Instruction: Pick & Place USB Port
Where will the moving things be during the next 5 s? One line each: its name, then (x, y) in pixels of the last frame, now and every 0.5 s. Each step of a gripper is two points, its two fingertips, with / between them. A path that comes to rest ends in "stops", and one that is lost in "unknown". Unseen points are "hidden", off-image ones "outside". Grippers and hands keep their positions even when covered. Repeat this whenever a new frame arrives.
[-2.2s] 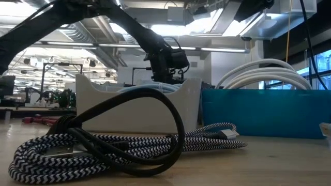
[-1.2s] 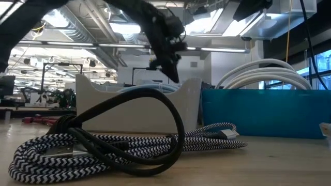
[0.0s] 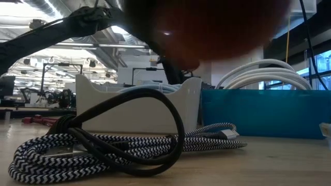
black bundled cable: hidden hidden hidden hidden hidden hidden hidden hidden (176, 14) (174, 8) (172, 2)
robot's left gripper: (186, 112)/(187, 113) (185, 108)/(185, 110) (175, 49)/(175, 45) (136, 22)/(135, 18) (123, 13)/(122, 9) (124, 15)/(123, 10) (124, 15)/(123, 11) (123, 37)/(123, 34) outside outside outside
robot's right gripper: (233, 18)/(235, 20) (233, 18)/(235, 21) (212, 62)/(213, 62) (194, 94)/(193, 93) (186, 116)/(185, 114) (185, 117)/(184, 116) (187, 109)/(187, 109) (190, 73)/(190, 73) (175, 4)/(175, 4) outside outside

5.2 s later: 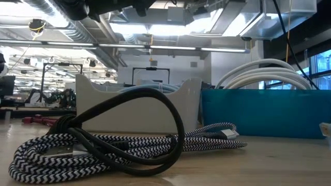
black bundled cable: (171, 0) (165, 16) (159, 32) (155, 41) hidden hidden hidden hidden hidden hidden hidden
robot's left gripper: outside outside outside (159, 66)/(159, 66) (154, 105)/(154, 105) (152, 111)/(151, 111) (150, 76)/(149, 74) (126, 45)/(126, 43) (105, 86)/(102, 87) (103, 111)/(96, 112) (98, 118)/(96, 118)
robot's right gripper: outside outside (196, 7)/(197, 8) (211, 18)/(213, 18) (214, 21)/(216, 21) (216, 22)/(218, 22) (216, 22)/(218, 22) (218, 24)/(220, 24) (214, 21)/(216, 22) stops

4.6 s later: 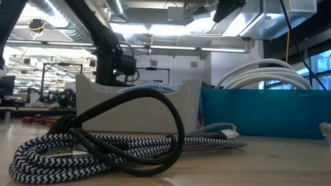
white coiled cable: hidden hidden (119, 22) (116, 13) (122, 1) (153, 0) (166, 0) (171, 0) (184, 1) (219, 6) (256, 8)
robot's left gripper: (105, 115)/(98, 116) (92, 114)/(92, 114) (112, 59)/(112, 59) outside outside outside outside outside outside outside outside
robot's right gripper: (214, 22)/(216, 22) (216, 22)/(217, 23) (216, 23)/(218, 23) (207, 14)/(208, 15) outside outside outside outside outside (232, 12)/(231, 14) outside

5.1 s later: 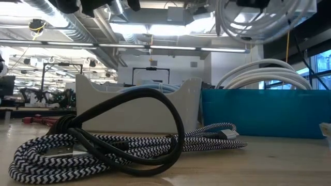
white coiled cable: (261, 8) (267, 40) (261, 80) (259, 74) (265, 84) stops
red USB cable: (46, 121) (46, 121) (46, 121) (46, 121) (46, 121) (46, 121) (46, 121) (46, 121) (46, 121) (52, 107) (112, 33)
robot's left gripper: outside outside outside outside outside (112, 36)/(100, 25) (82, 75)/(61, 76) (65, 111)/(40, 114) (54, 128)/(39, 129) (46, 116)/(44, 116) (116, 45)/(116, 45)
robot's right gripper: outside (279, 14)/(277, 19) (267, 66)/(265, 70) (253, 39)/(250, 60) (257, 37)/(255, 44) (256, 8)/(256, 16) (254, 9)/(254, 15) (254, 9)/(254, 15) (254, 9)/(254, 15) (254, 9)/(254, 15) (249, 7)/(250, 13)

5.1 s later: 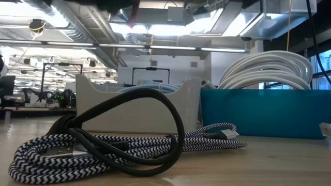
red USB cable: (131, 10) hidden hidden hidden hidden (231, 19) hidden hidden hidden hidden hidden
robot's left gripper: (139, 5)/(139, 5) outside outside outside outside (165, 8)/outside outside outside outside outside outside
robot's right gripper: (243, 2)/(243, 8) outside outside outside outside (220, 7)/(220, 7) (213, 53)/(213, 53) (224, 96)/(224, 96) (224, 107)/(223, 107) (220, 93)/(220, 94) (257, 48)/(257, 52)

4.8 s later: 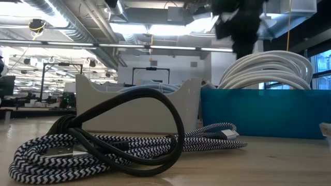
black bundled cable: hidden hidden hidden hidden hidden hidden (242, 12) hidden hidden hidden (173, 3)
robot's right gripper: (238, 66)/(238, 69) (293, 48)/(296, 52) (314, 88)/(317, 89) (325, 108)/(330, 108) outside (311, 101)/(312, 101) (242, 18)/(243, 19) outside outside outside (202, 9)/(205, 9)

